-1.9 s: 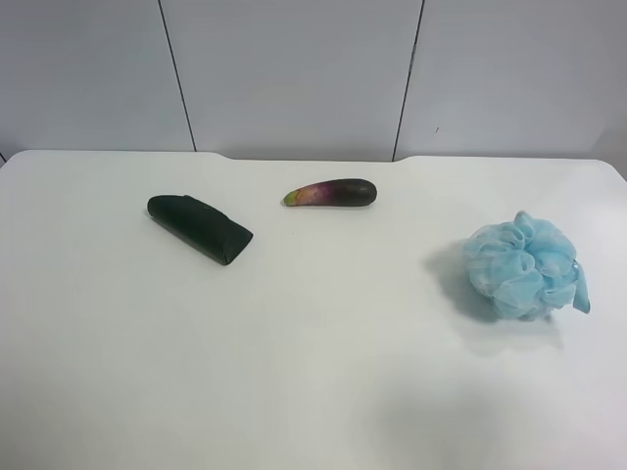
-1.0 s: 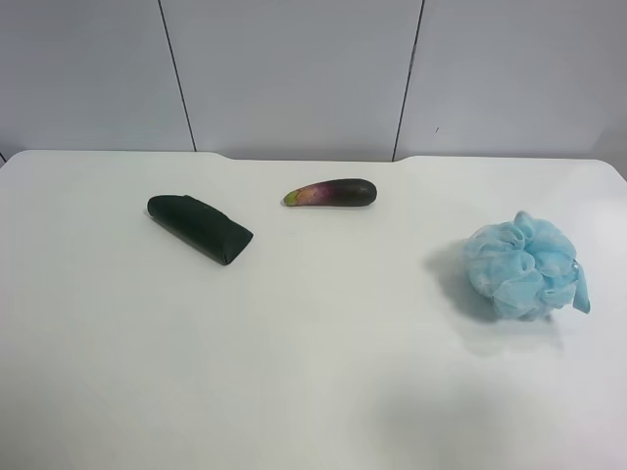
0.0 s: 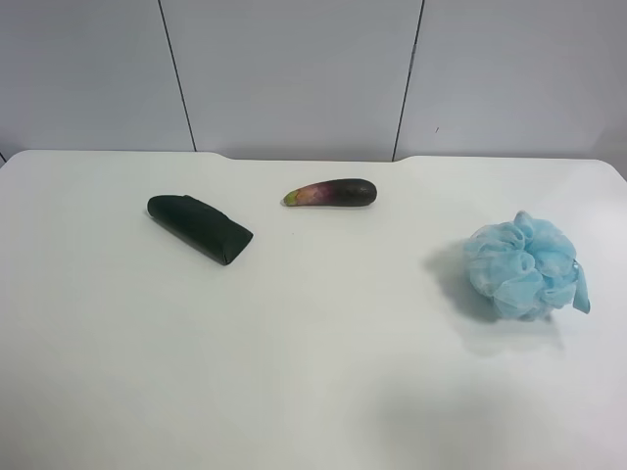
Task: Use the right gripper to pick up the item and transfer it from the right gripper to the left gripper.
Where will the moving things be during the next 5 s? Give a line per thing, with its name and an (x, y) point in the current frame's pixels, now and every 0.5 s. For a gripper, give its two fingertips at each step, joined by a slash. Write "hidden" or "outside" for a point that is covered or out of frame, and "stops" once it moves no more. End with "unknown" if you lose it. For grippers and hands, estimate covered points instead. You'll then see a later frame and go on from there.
light blue mesh bath sponge: (523, 267) (523, 267) (522, 268) (511, 270) (509, 248) (470, 218) (403, 228) (345, 249) (292, 261) (250, 262) (231, 253)
left gripper: outside outside outside outside outside outside outside (5, 468)/(19, 360) (77, 427)/(73, 313) (170, 368)/(145, 249) (221, 338)/(190, 219)
right gripper: outside (579, 222)/(625, 215) (514, 250)/(602, 238) (495, 278)/(528, 268) (500, 267)/(510, 257) (479, 241)/(484, 229) (425, 253)/(428, 237) (376, 274)/(379, 256) (334, 290)/(338, 270) (300, 296)/(304, 274) (281, 289)/(286, 267)

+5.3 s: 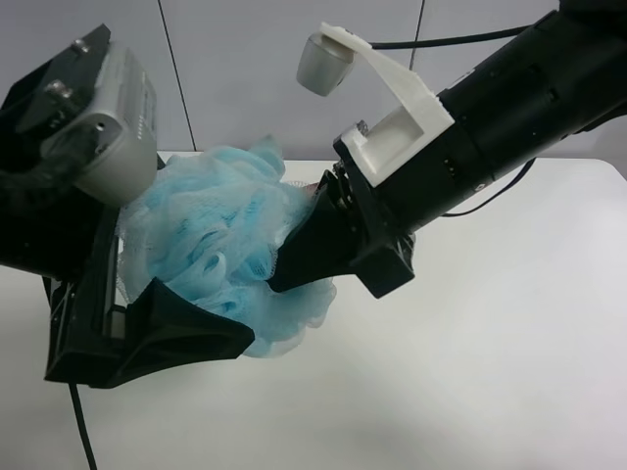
light blue mesh bath sponge: (224, 251) (230, 252) (236, 254) (246, 258) (251, 266) (251, 269) (251, 270) (251, 270) (252, 269) (255, 259) (181, 221)
left gripper: (249, 342)/(215, 221) (243, 323)/(220, 244) (237, 305)/(226, 268) (235, 301)/(227, 273) (234, 308)/(227, 281) (233, 311)/(226, 283) (233, 311)/(226, 284) (234, 310)/(227, 283) (235, 309)/(228, 281) (239, 300)/(232, 272) (173, 258)/(169, 236)
right gripper: (272, 286)/(277, 263) (253, 295)/(277, 239) (234, 303)/(277, 215) (315, 315)/(342, 213) (470, 318)/(481, 198) outside outside outside outside outside outside

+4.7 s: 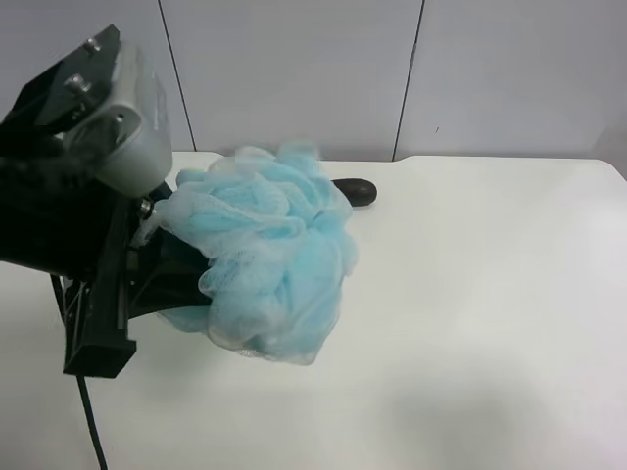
light blue mesh bath sponge: (256, 254) (139, 202) (75, 190) (95, 231) (99, 243) (118, 240) (123, 238) stops
left gripper: (241, 295)/(234, 267) (135, 237)/(133, 218) (79, 216)/(74, 205) (99, 251)/(88, 243) (125, 273)/(66, 266) (113, 236)/(36, 232) outside outside outside outside outside

